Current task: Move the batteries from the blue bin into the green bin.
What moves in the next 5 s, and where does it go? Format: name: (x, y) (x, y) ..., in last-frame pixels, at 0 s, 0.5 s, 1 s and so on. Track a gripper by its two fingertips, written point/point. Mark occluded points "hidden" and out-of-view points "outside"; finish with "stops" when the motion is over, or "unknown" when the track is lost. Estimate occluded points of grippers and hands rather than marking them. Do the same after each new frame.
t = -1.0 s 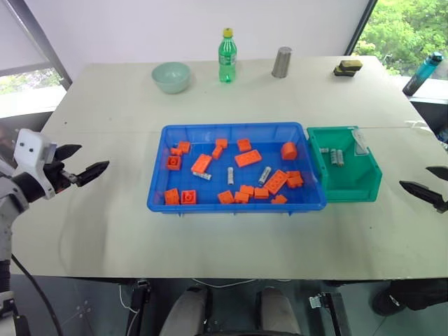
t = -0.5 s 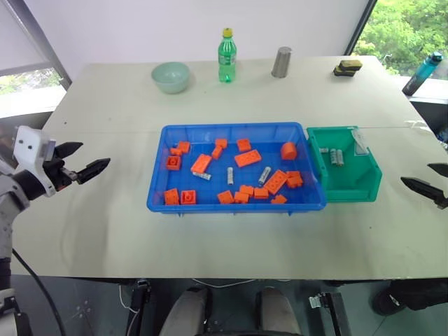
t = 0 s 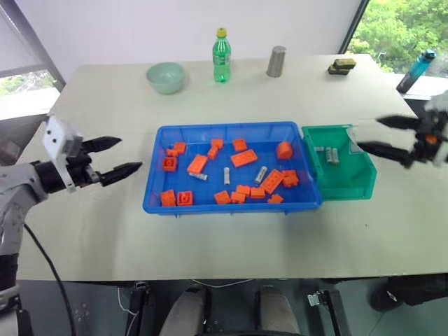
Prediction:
grey battery: (198, 176) (198, 176) (195, 176) (192, 176) (221, 164) (312, 129) (316, 163) hidden hidden hidden hidden
left gripper: (122, 139)/(143, 163) (153, 155)/(163, 188) (160, 158)/(169, 191) (163, 157)/(173, 190) (170, 157)/(179, 190) (190, 158)/(195, 191) (193, 156)/(199, 188) (191, 159)/(199, 192) (189, 159)/(198, 192) (190, 158)/(199, 191) (196, 156)/(204, 189)
right gripper: (375, 120)/(356, 144) (227, 131)/(220, 160) (206, 155)/(200, 176) (194, 170)/(190, 182) (222, 161)/(219, 168) (307, 122)/(300, 129) (277, 120)/(262, 132) (233, 158)/(217, 170) (224, 171)/(211, 180) (230, 168)/(222, 174) (263, 148)/(252, 156)

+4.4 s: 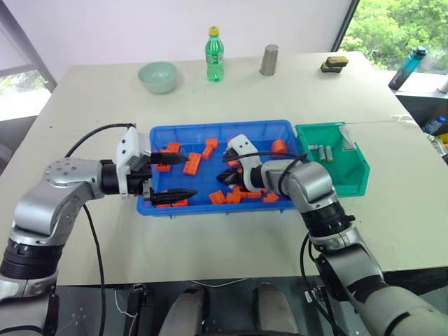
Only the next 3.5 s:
grey battery: hidden hidden (255, 174) (255, 174) (255, 174) (261, 152) (306, 134) (341, 184)
left gripper: (189, 158)/(198, 192) (195, 156)/(203, 189) (201, 155)/(209, 187) (203, 157)/(210, 190) (201, 159)/(208, 192) (201, 157)/(208, 191) (201, 156)/(208, 190) (197, 156)/(204, 189)
right gripper: (223, 172)/(216, 177) (256, 152)/(246, 160) (289, 131)/(276, 142) (277, 141)/(264, 160) (259, 160)/(249, 180) (264, 143)/(252, 160) (307, 117)/(290, 130) (341, 130)/(316, 146)

